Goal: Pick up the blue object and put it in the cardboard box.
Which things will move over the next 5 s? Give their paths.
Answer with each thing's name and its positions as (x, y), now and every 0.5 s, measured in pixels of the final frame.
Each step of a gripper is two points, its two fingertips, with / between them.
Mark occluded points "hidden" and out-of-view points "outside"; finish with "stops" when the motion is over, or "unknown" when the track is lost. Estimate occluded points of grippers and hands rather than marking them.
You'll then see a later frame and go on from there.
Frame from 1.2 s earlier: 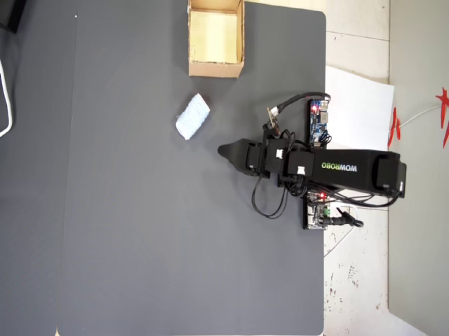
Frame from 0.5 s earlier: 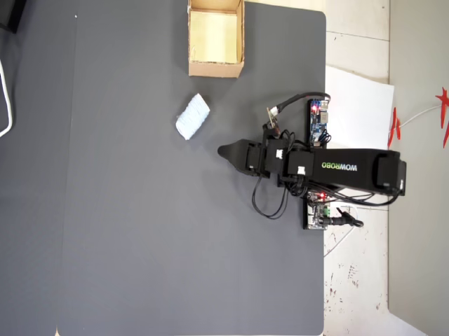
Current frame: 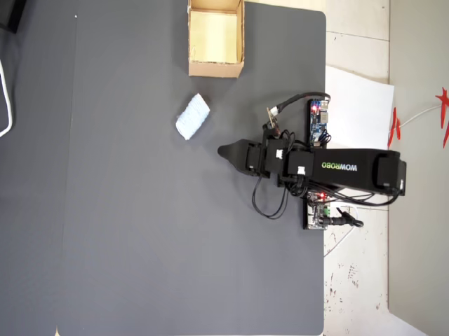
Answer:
black robot gripper: (218, 150)/(221, 151) (218, 150)/(221, 151) (218, 150)/(221, 151) (218, 150)/(221, 151) (218, 151)/(221, 152) (217, 155)/(220, 156) (213, 160)/(218, 160) (203, 149)/(219, 152) (195, 134)/(212, 139) (187, 119)/(205, 126) (180, 104)/(198, 113)

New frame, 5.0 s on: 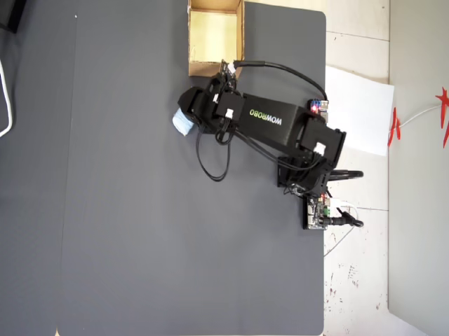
light blue rolled cloth: (189, 112) (191, 103) (191, 68) (208, 16) (214, 28) (214, 16) stops
black robot gripper: (180, 104)/(198, 113) (182, 94)/(197, 104) (184, 57)/(196, 68) (202, 3)/(212, 15) (209, 15)/(218, 31) (206, 26)/(218, 45) (196, 94)/(203, 99) (208, 148)/(211, 149) (214, 166)/(216, 166) stops

